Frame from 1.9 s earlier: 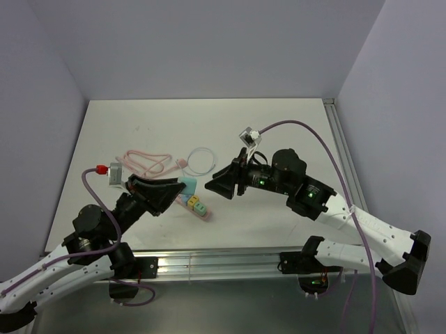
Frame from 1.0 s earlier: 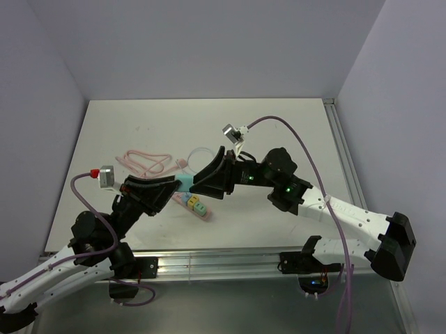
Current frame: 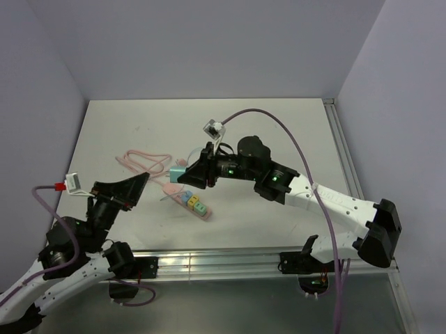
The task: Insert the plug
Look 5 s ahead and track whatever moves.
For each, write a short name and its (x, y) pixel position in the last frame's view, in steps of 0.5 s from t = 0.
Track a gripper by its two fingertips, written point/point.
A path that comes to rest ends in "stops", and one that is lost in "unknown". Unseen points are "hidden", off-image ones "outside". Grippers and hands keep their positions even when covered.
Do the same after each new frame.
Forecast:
teal plug adapter: (178, 175) (153, 205) hidden hidden hidden hidden hidden hidden hidden hidden hidden
pink power strip: (188, 202) (188, 202) (188, 202) (188, 202) (190, 199) (192, 196) (192, 196) (192, 196) (193, 196) (196, 197) (197, 198)
robot's left gripper: (141, 176)/(147, 172) (104, 182)/(109, 174) (102, 182)/(106, 175) (102, 182)/(107, 176) (102, 182)/(107, 176) (103, 182)/(107, 176) (103, 182)/(108, 176) (104, 183)/(109, 176) stops
robot's right gripper: (178, 179)/(181, 175) (154, 209)/(158, 204) (154, 212)/(158, 206) (166, 199)/(169, 194) (171, 192)/(174, 187) (181, 189)/(184, 184) (181, 193)/(183, 187) (182, 191)/(185, 185) (184, 192)/(187, 186) (187, 195)/(190, 189) (187, 195)/(190, 189)

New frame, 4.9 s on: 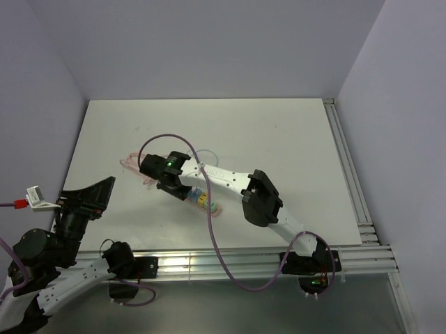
teal plug adapter: hidden hidden hidden (169, 188) (164, 195) (164, 201) (162, 203) (167, 196) (180, 194) (184, 204) (187, 210)
robot's left gripper: (106, 184)/(111, 177) (106, 184)/(112, 177) (110, 186)/(116, 179) (124, 189)/(129, 186) (153, 188)/(154, 188) (157, 188)/(157, 188) (162, 187)/(162, 187) (161, 185)/(161, 185) (154, 190)/(163, 188) (179, 199)/(185, 207) (186, 208)/(187, 210)
robot's right gripper: (187, 196)/(190, 190) (188, 193)/(191, 187) (181, 193)/(185, 188) (170, 193)/(174, 189) (167, 198)/(169, 193) (167, 205)/(168, 200) (163, 206)/(166, 201) (162, 197)/(166, 192) (182, 198)/(185, 192) (188, 210)/(189, 204) (190, 216)/(189, 210)

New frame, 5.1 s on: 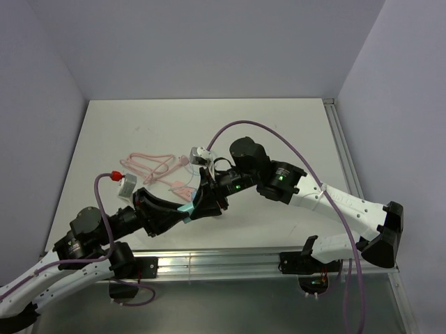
teal plug adapter: (187, 211) (182, 208) (180, 205) (179, 202) (171, 200) (164, 205) hidden hidden hidden hidden hidden
robot's left gripper: (186, 208)/(187, 211) (179, 202)/(181, 206) (177, 200)/(178, 204) (178, 199)/(179, 202) (142, 186)/(152, 185) (125, 190)/(134, 186) stops
robot's right gripper: (190, 216)/(190, 210) (187, 209)/(186, 201) (183, 202)/(182, 194) (181, 203)/(180, 198) (172, 189)/(174, 184) (164, 208)/(167, 202) (179, 193)/(183, 187) (185, 191)/(189, 185) (182, 193)/(186, 187) stops

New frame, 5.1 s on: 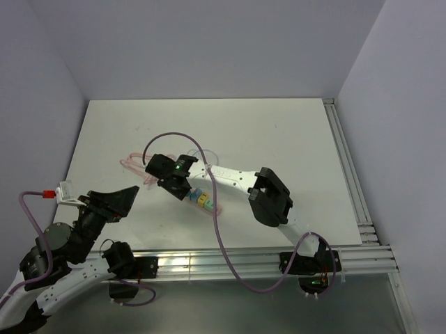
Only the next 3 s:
robot's left gripper: (126, 190)/(136, 186) (127, 190)/(137, 187) (128, 190)/(138, 187) (130, 190)/(140, 187) (137, 190)/(147, 187) stops
robot's right gripper: (183, 195)/(187, 189) (185, 193)/(189, 188) (185, 196)/(190, 192) (185, 197)/(191, 192) (184, 197)/(190, 192) (179, 196)/(190, 188) (176, 207)/(194, 190)

